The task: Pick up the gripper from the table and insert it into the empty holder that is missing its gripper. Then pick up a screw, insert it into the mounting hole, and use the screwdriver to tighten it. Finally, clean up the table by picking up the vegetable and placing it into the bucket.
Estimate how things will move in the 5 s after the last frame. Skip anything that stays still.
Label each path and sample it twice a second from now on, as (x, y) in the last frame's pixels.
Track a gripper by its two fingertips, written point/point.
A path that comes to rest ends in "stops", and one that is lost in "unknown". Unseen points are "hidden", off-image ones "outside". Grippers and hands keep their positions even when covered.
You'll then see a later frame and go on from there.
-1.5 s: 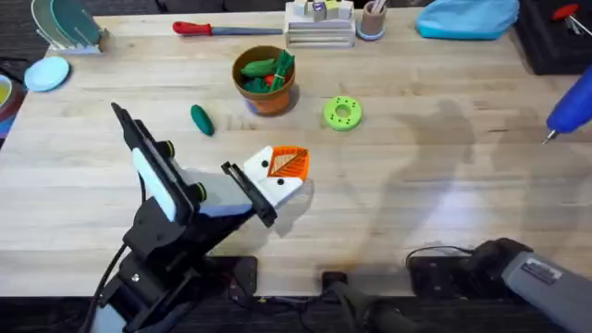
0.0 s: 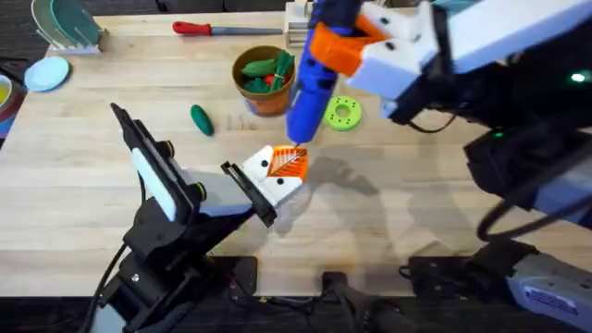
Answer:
blue electric screwdriver: (317, 65) (301, 68) (285, 71) (271, 74) (269, 76) (268, 77) (267, 70) (292, 51) (361, 47) hidden hidden
right gripper: (312, 43)/(323, 24) (291, 48)/(302, 28) (270, 52)/(282, 33) (253, 57)/(265, 37) (251, 59)/(263, 39) (249, 61)/(261, 42) (250, 51)/(262, 31) (278, 26)/(291, 10) (346, 33)/(361, 19) (389, 62)/(401, 47) (406, 91)/(410, 76)

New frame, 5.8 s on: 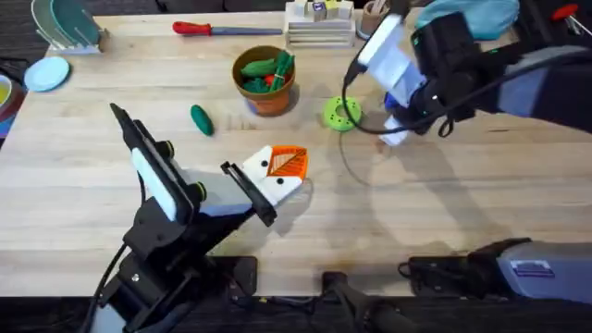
dark green toy cucumber: (202, 120) (202, 120) (202, 120) (202, 120) hidden (202, 120) (202, 120) (202, 120) (192, 125) (187, 74) (215, 74)
left gripper: (305, 149)/(308, 152) (286, 134)/(314, 155) (221, 116)/(276, 134) (144, 104)/(212, 104) (152, 114)/(213, 109) (165, 122)/(213, 105) (175, 125)/(218, 107) (174, 128)/(216, 113) (186, 123)/(200, 119) (179, 69)/(195, 67) (195, 63)/(219, 59)
right gripper: (413, 108)/(417, 89) (395, 89)/(400, 78) (384, 74)/(390, 67) (385, 67)/(390, 60) (385, 68)/(390, 60) (385, 70)/(390, 63) (385, 67)/(390, 60) (385, 66)/(390, 58) (385, 66)/(390, 58) (385, 66)/(390, 58) (388, 75)/(394, 67)

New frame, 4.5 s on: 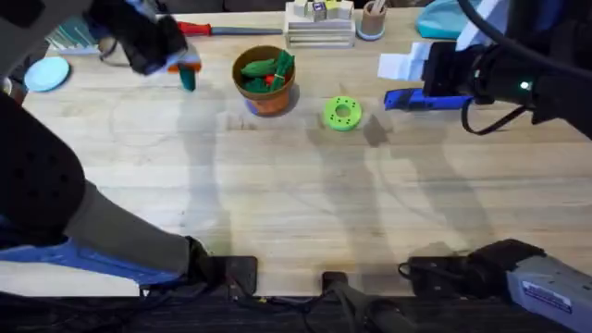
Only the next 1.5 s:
dark green toy cucumber: (187, 74) (215, 74) (243, 74) (265, 74)
left gripper: (179, 69)/(195, 67) (195, 63)/(219, 59) (211, 57)/(243, 52) (224, 52)/(262, 46)
right gripper: (385, 66)/(390, 58) (388, 75)/(394, 67) (392, 84)/(398, 76) (395, 91)/(401, 83)

